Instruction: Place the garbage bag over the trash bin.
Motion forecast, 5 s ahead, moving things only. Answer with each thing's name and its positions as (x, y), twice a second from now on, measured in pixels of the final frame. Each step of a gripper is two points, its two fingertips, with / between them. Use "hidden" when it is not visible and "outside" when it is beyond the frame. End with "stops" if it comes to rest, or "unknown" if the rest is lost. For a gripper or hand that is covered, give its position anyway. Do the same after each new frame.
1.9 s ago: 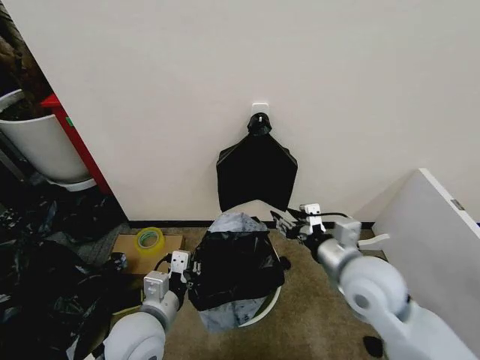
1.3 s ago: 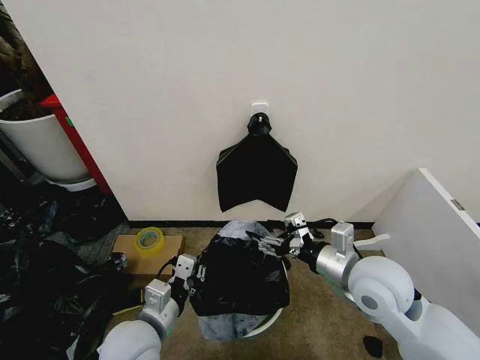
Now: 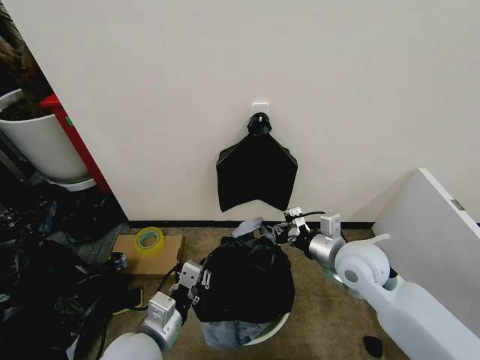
black garbage bag: (244, 283) (241, 280) (238, 274) (234, 267) (234, 266) (236, 271) (238, 272) (240, 272) (231, 273) (228, 261) (221, 243)
pale round trash bin: (245, 295) (242, 291) (239, 283) (236, 275) (236, 275) (239, 280) (240, 281) (243, 281) (234, 276) (231, 263) (224, 246)
robot's left gripper: (212, 257)/(213, 257) (210, 254)/(211, 254) (201, 253)/(202, 253) (203, 246)/(203, 246) (204, 250)/(204, 250) (206, 253)/(207, 253) (208, 254)/(208, 254) (210, 253)/(210, 253) (200, 249)/(201, 249) (197, 244)/(198, 244) (183, 230)/(183, 230)
robot's right gripper: (263, 222)/(263, 222) (276, 232)/(276, 232) (303, 209)/(295, 210) (278, 271)/(255, 291) (265, 269)/(245, 305) (258, 290)/(249, 325) (258, 307)/(255, 320) (259, 313)/(259, 313) (270, 328)/(270, 328) (278, 314)/(278, 315) (283, 268)/(270, 276)

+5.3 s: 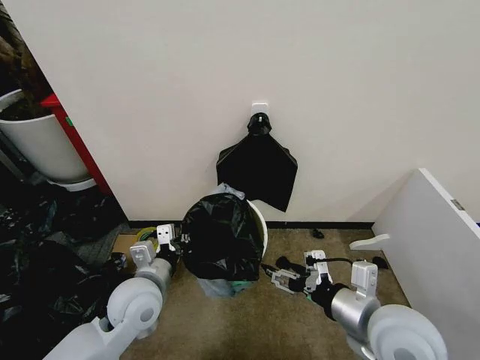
black garbage bag: (222, 241) (225, 243) (228, 244) (232, 247) (235, 250) (238, 254) (229, 251) (237, 262) (244, 271) (245, 273) (246, 274)
pale round trash bin: (226, 245) (228, 247) (230, 249) (232, 251) (234, 255) (237, 259) (230, 255) (238, 267) (243, 275) (244, 276) (246, 278)
robot's left gripper: (188, 229)/(188, 229) (195, 233)/(195, 233) (195, 234)/(196, 234) (195, 234)/(196, 234) (200, 237)/(201, 237) (204, 243)/(205, 243) (192, 238)/(192, 238) (202, 243)/(202, 244) (209, 249)/(209, 249) stops
robot's right gripper: (286, 264)/(264, 265) (272, 273)/(255, 274) (266, 275)/(262, 275) (275, 270)/(275, 270) (287, 267)/(286, 267) (288, 272)/(288, 272) (303, 254)/(290, 256) (295, 229)/(270, 242) (281, 227)/(265, 232) (274, 228)/(270, 229) (279, 223)/(279, 223)

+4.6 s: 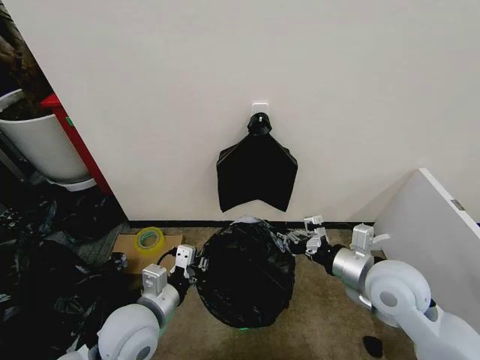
black garbage bag: (245, 273) (247, 274) (251, 275) (246, 269) (236, 256) (233, 246) stops
pale round trash bin: (245, 276) (246, 279) (250, 279) (245, 273) (236, 262) (233, 253) (234, 250) stops
robot's left gripper: (210, 249)/(211, 249) (211, 249)/(211, 249) (217, 245)/(217, 245) (210, 247)/(210, 247) (203, 251)/(204, 251) (196, 240)/(196, 240) stops
robot's right gripper: (273, 228)/(271, 229) (282, 221)/(282, 221) (282, 229)/(282, 229) (292, 227)/(288, 227) (306, 233)/(287, 232) (293, 278)/(265, 277) (279, 293)/(255, 284) (264, 291)/(248, 285) (258, 289)/(256, 288) (258, 295)/(258, 295) (259, 291)/(250, 287)

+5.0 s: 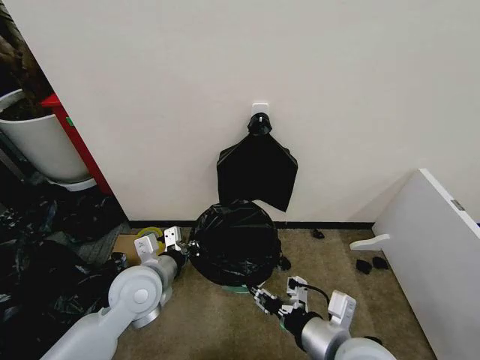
black garbage bag: (234, 244) (237, 245) (238, 248) (236, 248) (236, 250) (245, 263) (252, 269) (259, 261) (259, 265) stops
pale round trash bin: (235, 248) (237, 249) (238, 250) (236, 250) (236, 251) (244, 263) (252, 269) (259, 263) (258, 266) stops
robot's left gripper: (199, 240)/(199, 240) (201, 242)/(201, 242) (201, 242)/(201, 242) (202, 246)/(202, 246) (199, 242)/(199, 242) (208, 252)/(208, 252) (218, 252)/(219, 252) (222, 243)/(222, 243) stops
robot's right gripper: (259, 291)/(250, 287) (258, 290)/(248, 286) (252, 295)/(252, 295) (264, 294)/(264, 294) (273, 301)/(262, 300) (288, 277)/(276, 277) (270, 257)/(269, 257) (238, 254)/(238, 254) (243, 251)/(243, 251) (240, 255)/(240, 255) (242, 261)/(242, 262)

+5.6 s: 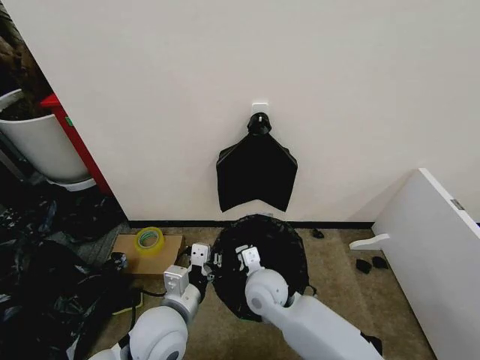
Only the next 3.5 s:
black garbage bag: (259, 268) (259, 268) (255, 265) (246, 259) (244, 254) (244, 261) stops
pale round trash bin: (259, 269) (259, 269) (255, 267) (246, 260) (244, 257) (243, 265) stops
robot's left gripper: (221, 245)/(221, 245) (218, 244)/(219, 244) (219, 245)/(219, 245) (210, 245)/(210, 245) (207, 248)/(207, 247) (210, 252)/(217, 249) (197, 250)/(218, 244) (163, 226)/(197, 229)
robot's right gripper: (240, 260)/(240, 260) (240, 257)/(240, 257) (233, 257)/(233, 257) (233, 255)/(221, 260) (252, 243)/(230, 255) (289, 240)/(258, 247) (293, 244)/(263, 249) (358, 244)/(321, 241)

